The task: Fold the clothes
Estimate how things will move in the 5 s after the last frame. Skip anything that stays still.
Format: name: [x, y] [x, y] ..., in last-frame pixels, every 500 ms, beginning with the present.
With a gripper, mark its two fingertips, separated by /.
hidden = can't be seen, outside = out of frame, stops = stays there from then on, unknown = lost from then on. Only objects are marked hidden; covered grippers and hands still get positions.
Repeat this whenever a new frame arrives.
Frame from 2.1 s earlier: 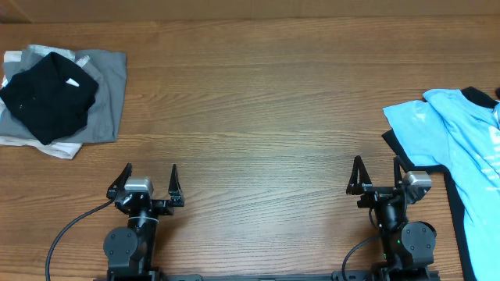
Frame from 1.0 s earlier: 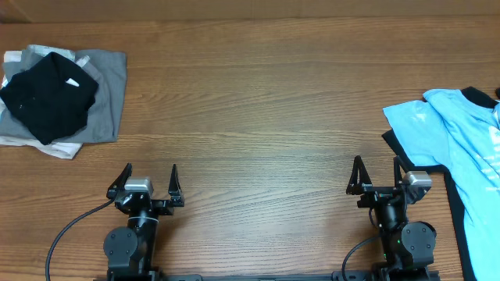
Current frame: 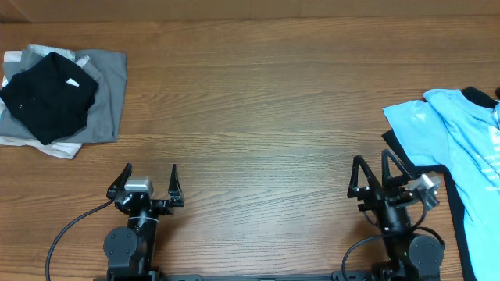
robot's right gripper: [358, 157]/[385, 151] [373, 159]/[398, 146] [386, 84]/[430, 90] [381, 48]/[423, 60] [395, 57]/[435, 70] [384, 81]/[418, 92] [380, 100]/[410, 111] [378, 103]/[408, 115] [382, 102]/[412, 115] [379, 98]/[410, 112] [377, 102]/[405, 114]

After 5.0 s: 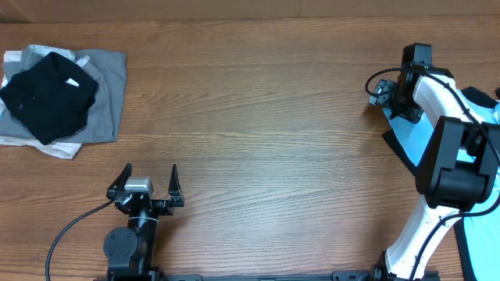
light blue printed t-shirt: [472, 159] [472, 159] [472, 159] [472, 159] [475, 159] [482, 161] [489, 164] [492, 163] [465, 152] [395, 136] [336, 135]
black t-shirt: [469, 169] [469, 169] [469, 169] [469, 169] [468, 169] [466, 168] [461, 166] [460, 166] [459, 165] [456, 164] [454, 162]
robot's right gripper: [377, 102]/[405, 114] [377, 102]/[405, 115] [383, 105]/[400, 113] [393, 108]/[394, 108] [407, 93]/[407, 93] [450, 44]/[450, 44] outside outside outside outside [158, 34]/[170, 32]

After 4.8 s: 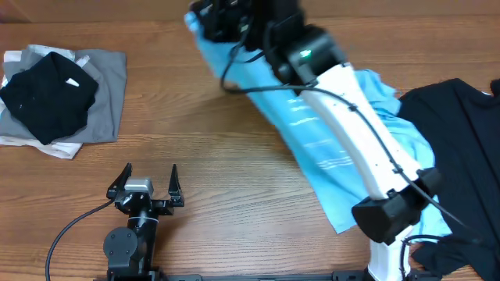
light blue printed t-shirt: [344, 133] [325, 139] [306, 146] stops
robot's left gripper: [131, 165]/[173, 165] [131, 165]/[173, 165] [131, 165]/[173, 165] [129, 165]/[172, 165] [131, 155]/[176, 160] [129, 134]/[176, 144] [143, 124]/[182, 120] [130, 161]/[164, 143] [129, 164]/[162, 145] [134, 163]/[165, 145] [137, 160]/[164, 144]
robot's right gripper: [191, 14]/[192, 14] [174, 35]/[209, 33] [316, 34]/[363, 46] [377, 58]/[419, 85] [375, 62]/[416, 90] [366, 74]/[402, 104] [366, 74]/[402, 105] [361, 76]/[395, 108] [356, 84]/[389, 115] [354, 88]/[386, 119] [340, 109]/[372, 140]

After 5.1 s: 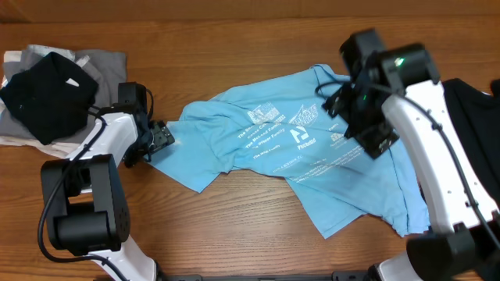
light blue printed t-shirt: [306, 146] [306, 146] [306, 146] [306, 146] [305, 146] [303, 147] [301, 148] [268, 127] [242, 110] [240, 107] [238, 100]
robot's left gripper: [138, 159]/[165, 143] [136, 158]/[166, 140] [136, 158]/[166, 140] [136, 157]/[166, 139] [136, 157]/[166, 139] [146, 152]/[159, 144] [152, 152]/[152, 152] [135, 102]/[135, 102] [81, 75]/[81, 75] [51, 54]/[51, 53] outside
robot's right gripper: [335, 120]/[368, 151] [338, 181]/[365, 213] [319, 217]/[346, 247] [318, 219]/[343, 245] [318, 218]/[339, 240] [324, 227]/[327, 231] [337, 235]/[337, 235] [343, 140]/[343, 140] [370, 61]/[370, 61] [389, 21]/[389, 21] outside

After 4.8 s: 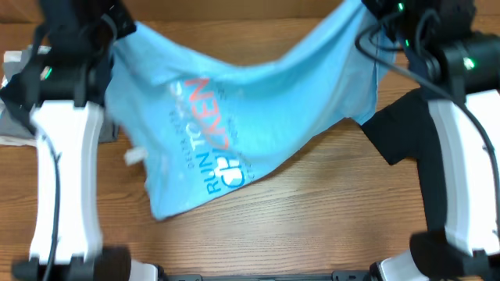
light blue printed t-shirt: [238, 105] [238, 92] [238, 79] [238, 66] [242, 72] [246, 79] [244, 77] [232, 84] [225, 92] [234, 102] [244, 113]
robot's left gripper: [102, 4]/[103, 4] outside [114, 51]/[115, 51] [110, 52]/[110, 52] [94, 77]/[95, 77] [110, 11]/[111, 11] outside [24, 37]/[24, 37] [133, 78]/[133, 78] [152, 114]/[152, 114] [143, 143]/[144, 143]
robot's right gripper: outside outside [371, 37]/[371, 37] [380, 29]/[380, 30] [423, 36]/[423, 36] outside outside [445, 3]/[445, 3] [362, 73]/[362, 73] [361, 100]/[361, 100] [370, 138]/[370, 138]

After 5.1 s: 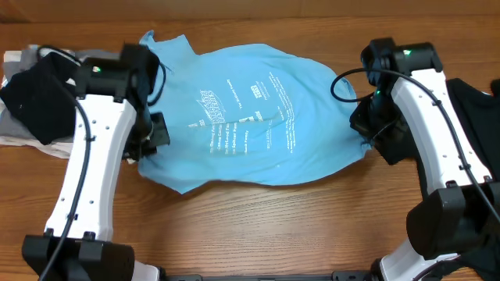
light blue printed t-shirt: [246, 115] [244, 117] [240, 130] [241, 136] stops
robot's left gripper: [145, 156]/[146, 156] [142, 171]/[143, 171] [157, 197]/[157, 197] [142, 206]/[179, 193] [140, 201]/[184, 186] [151, 167]/[191, 153] stops
robot's right gripper: [371, 144]/[371, 144] [376, 157]/[376, 157] [381, 171]/[381, 171] [363, 151]/[398, 176] [372, 107]/[404, 133] [348, 76]/[377, 90] [344, 90]/[361, 97] [344, 95]/[358, 99] [346, 92]/[358, 95] [345, 95]/[357, 97] [353, 93]/[354, 93]

